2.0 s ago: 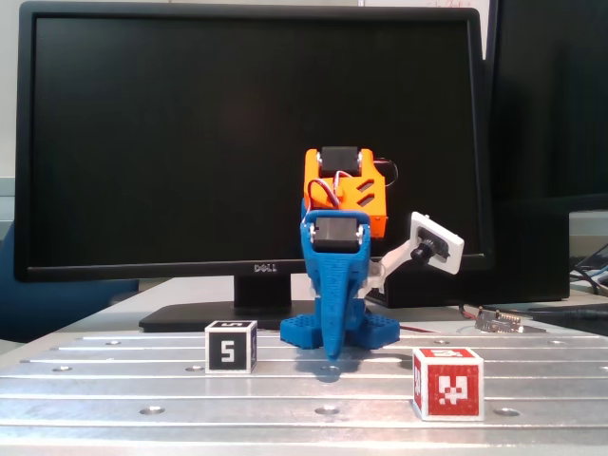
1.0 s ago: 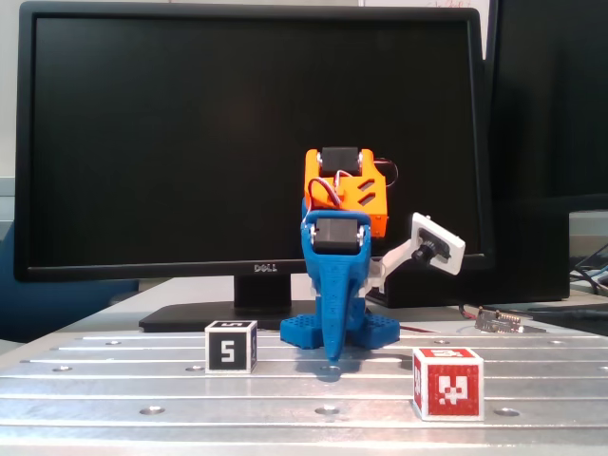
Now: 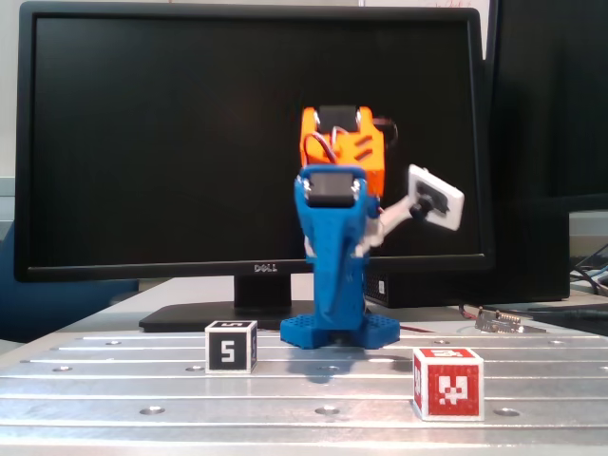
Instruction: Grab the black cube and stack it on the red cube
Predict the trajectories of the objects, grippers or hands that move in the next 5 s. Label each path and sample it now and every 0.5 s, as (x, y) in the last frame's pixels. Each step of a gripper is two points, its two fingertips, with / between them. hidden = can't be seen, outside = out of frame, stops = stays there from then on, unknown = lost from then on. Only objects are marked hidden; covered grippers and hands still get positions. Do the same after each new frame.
black cube: (231, 347) (231, 347) (231, 347) (231, 347) (231, 347) (231, 347) (231, 347) (231, 347) (227, 343) (230, 342) (248, 345)
blue robot gripper: (328, 320)/(326, 322) (255, 300)/(257, 301) (194, 282)/(199, 283) (177, 282)/(182, 283) (176, 296)/(185, 296) (197, 312)/(212, 311) (206, 313)/(229, 313) (210, 315)/(258, 316) (201, 321)/(260, 324) (198, 327)/(262, 331) (205, 330)/(280, 333)

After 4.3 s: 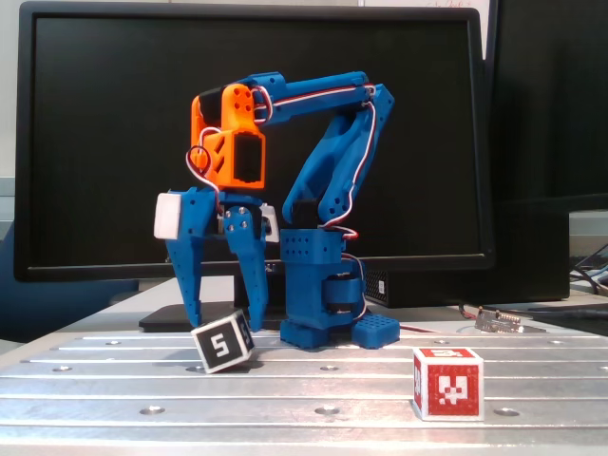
black cube: (223, 341) (241, 344) (255, 347) (254, 347) (249, 347) (238, 347) (230, 348) (225, 334) (233, 305) (275, 304) (317, 302)
blue robot gripper: (196, 326)/(255, 331) (202, 329)/(273, 332) (207, 332)/(288, 333) (206, 333)/(287, 335) (201, 343)/(280, 342) (204, 348)/(269, 350) (203, 348)/(259, 352) (200, 333)/(254, 339) (205, 303)/(262, 310) (248, 301)/(305, 308) (291, 299)/(349, 306)

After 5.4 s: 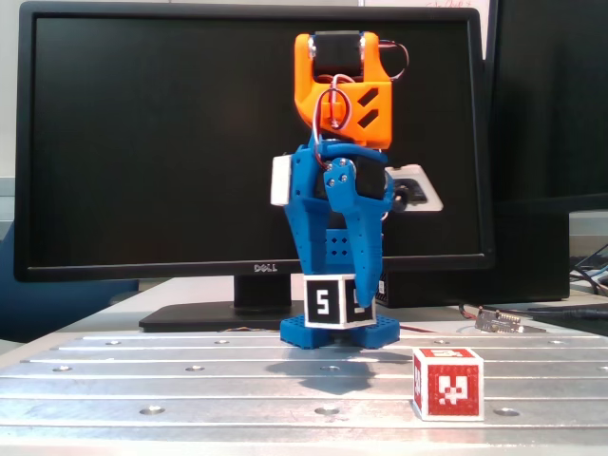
black cube: (339, 301) (379, 304) (409, 300) (428, 302) (435, 303) (441, 302) (444, 310) (447, 319) stops
blue robot gripper: (315, 298)/(364, 307) (360, 300)/(402, 311) (396, 297)/(427, 309) (420, 299)/(440, 312) (427, 300)/(441, 313) (432, 299)/(449, 313) (435, 306)/(452, 321) (436, 316)/(455, 332) (434, 307)/(455, 325) (429, 288)/(453, 305) (416, 262)/(442, 271)

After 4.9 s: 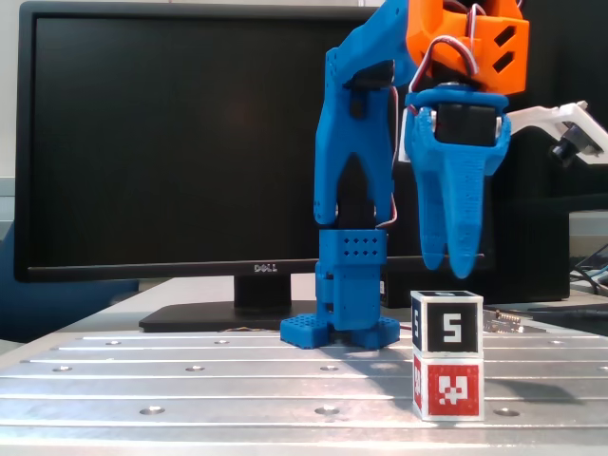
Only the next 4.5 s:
blue robot gripper: (432, 269)/(462, 278) (353, 236)/(362, 243) (338, 249)/(338, 253) (328, 261)/(327, 264) (318, 273)/(316, 275) (313, 291)/(310, 293) (315, 317)/(312, 319) (317, 340)/(314, 342) (319, 351)/(317, 354) (320, 358)/(318, 361)

